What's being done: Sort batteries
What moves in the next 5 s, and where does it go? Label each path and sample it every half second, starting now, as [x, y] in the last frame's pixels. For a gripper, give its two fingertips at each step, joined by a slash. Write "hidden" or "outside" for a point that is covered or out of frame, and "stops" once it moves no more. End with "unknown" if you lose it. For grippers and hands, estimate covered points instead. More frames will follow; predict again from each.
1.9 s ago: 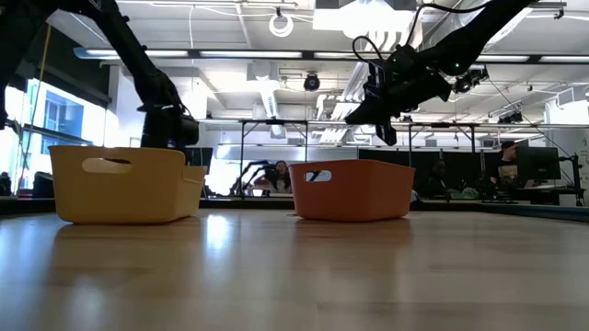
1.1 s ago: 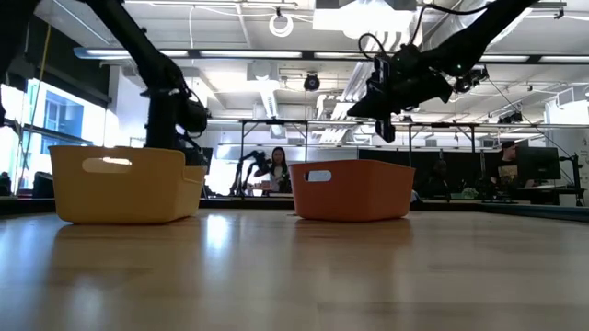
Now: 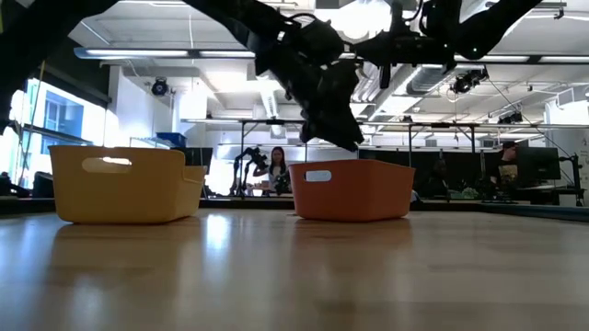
robot's left gripper: [354, 146]/[359, 139] [214, 144]/[229, 148] [148, 190]/[167, 194] [149, 190]/[162, 193] [134, 201]/[134, 201] [132, 198]/[132, 198] [131, 203]/[131, 203] [147, 196]/[147, 196] [138, 188]/[142, 189] [124, 192]/[137, 195] [123, 191]/[136, 193]
robot's right gripper: [350, 49]/[350, 49] [354, 37]/[354, 37] [353, 42]/[353, 42] [353, 50]/[353, 50] [357, 64]/[357, 64] [359, 66]/[359, 66] [359, 67]/[359, 67] [359, 67]/[359, 67] [359, 67]/[359, 67] [360, 74]/[360, 74] [361, 80]/[361, 80]

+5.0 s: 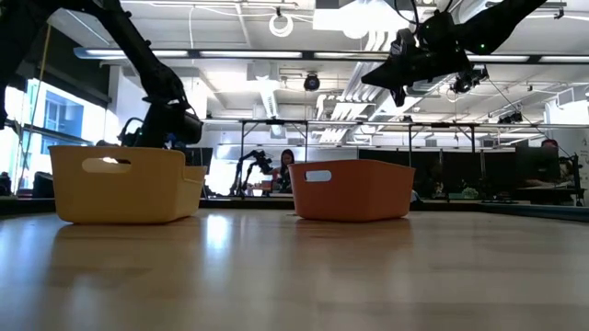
small cylindrical battery: hidden hidden hidden hidden [203, 211] [209, 211] [218, 206] [286, 145] hidden hidden hidden
robot's left gripper: [123, 191]/[135, 193] [120, 200]/[132, 202] [128, 202]/[128, 202] [158, 203]/[158, 203] [205, 206]/[205, 206] [206, 212]/[214, 213] [210, 216]/[213, 216] [278, 144]/[279, 143] [322, 142]/[328, 136] [184, 156]/[197, 159] [134, 193]/[135, 193]

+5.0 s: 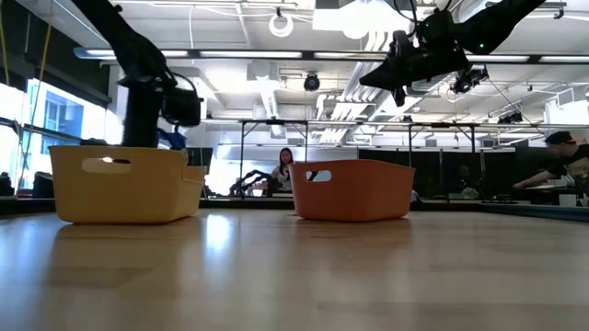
robot's left gripper: [128, 194]/[129, 195] [105, 185]/[105, 185] [111, 200]/[111, 200] [100, 193]/[100, 193] [111, 211]/[111, 211] [154, 181]/[154, 181] [138, 180]/[140, 181] [118, 196]/[121, 201] [113, 208]/[115, 210] [132, 202]/[132, 202] [192, 145]/[193, 145]

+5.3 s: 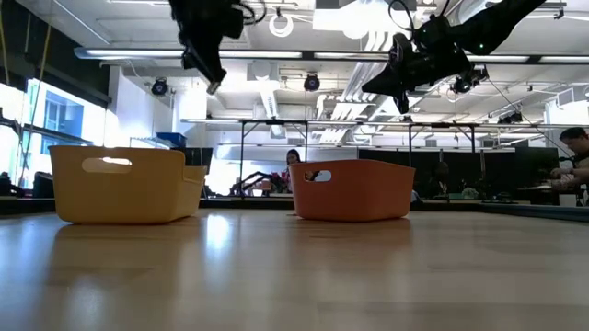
yellow plastic bin: [127, 184] [127, 184] [127, 184] [127, 184] [127, 184] [135, 185] [175, 187] [199, 188] stops
orange plastic bin: [352, 190] [352, 190] [352, 190] [352, 190] [352, 190] [352, 190] [352, 190] [350, 190] [334, 191] [328, 191] [328, 191]
grey battery: [215, 84] [173, 122] hidden hidden hidden hidden hidden hidden hidden hidden hidden
robot's left gripper: [218, 86]/[219, 85] [179, 120]/[181, 118] [170, 135]/[173, 127] [83, 100]/[83, 97] outside [56, 178]/[56, 178] [141, 176]/[141, 176] [126, 182]/[127, 182] [129, 179]/[129, 179] [126, 169]/[126, 169] [209, 60]/[209, 60]
robot's right gripper: [362, 89]/[362, 89] [362, 88]/[362, 88] [355, 62]/[355, 62] [374, 46]/[374, 46] [453, 101]/[453, 101] [461, 124]/[461, 124] [424, 141]/[424, 141] [411, 182]/[411, 182] [372, 182]/[372, 182] [366, 162]/[366, 162] [383, 90]/[383, 90]

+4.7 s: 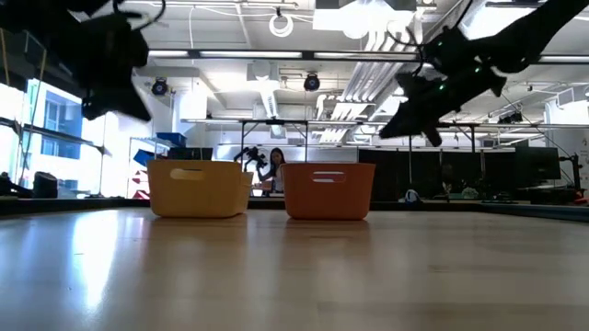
robot's left gripper: [148, 125]/[148, 125] [210, 64]/[210, 64] [183, 83]/[183, 83] [182, 82]/[182, 82] [182, 85]/[182, 85] [176, 69]/[176, 69] [164, 81]/[164, 81] [158, 89]/[158, 89] stops
robot's right gripper: [378, 139]/[378, 139] [383, 72]/[383, 72] [398, 30]/[398, 30] [422, 25]/[422, 25] [425, 22]/[425, 22] [428, 87]/[428, 87] [440, 97]/[440, 97] [445, 119]/[445, 119] [479, 73]/[479, 73] [479, 63]/[479, 63] [460, 84]/[460, 84]

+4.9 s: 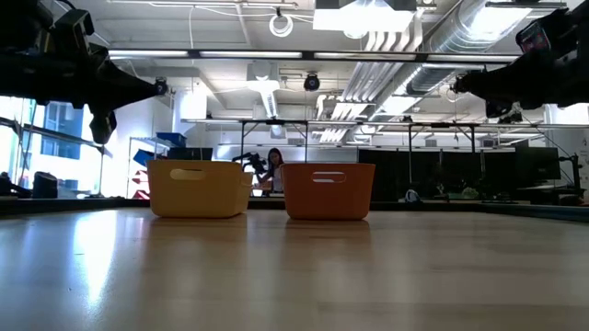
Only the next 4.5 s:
robot's left gripper: [159, 93]/[159, 93] [159, 93]/[159, 93] [159, 93]/[159, 93] [135, 69]/[135, 69] stops

